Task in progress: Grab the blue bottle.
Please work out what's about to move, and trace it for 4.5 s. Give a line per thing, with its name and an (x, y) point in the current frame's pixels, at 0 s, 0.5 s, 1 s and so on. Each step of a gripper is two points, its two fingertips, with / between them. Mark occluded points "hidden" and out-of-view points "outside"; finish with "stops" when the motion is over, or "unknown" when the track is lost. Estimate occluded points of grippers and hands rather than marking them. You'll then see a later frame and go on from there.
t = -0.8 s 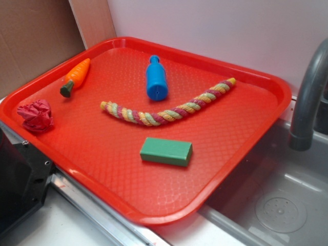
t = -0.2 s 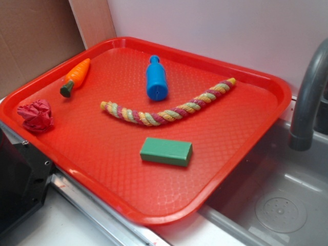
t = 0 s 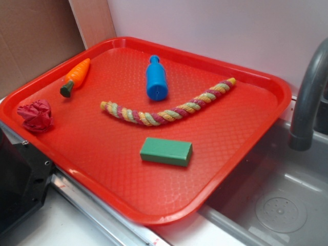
blue plastic bottle: (156, 80) (156, 80) (156, 80) (156, 80) (156, 80) (156, 80) (152, 80) (148, 81) (134, 50) (107, 7)
robot's right gripper: outside outside (106, 9)/(147, 9) outside (116, 41)/(153, 49) (111, 46)/(147, 51) (133, 54)/(168, 58) (137, 82)/(169, 88) (127, 68)/(153, 75) (87, 1)/(123, 4)

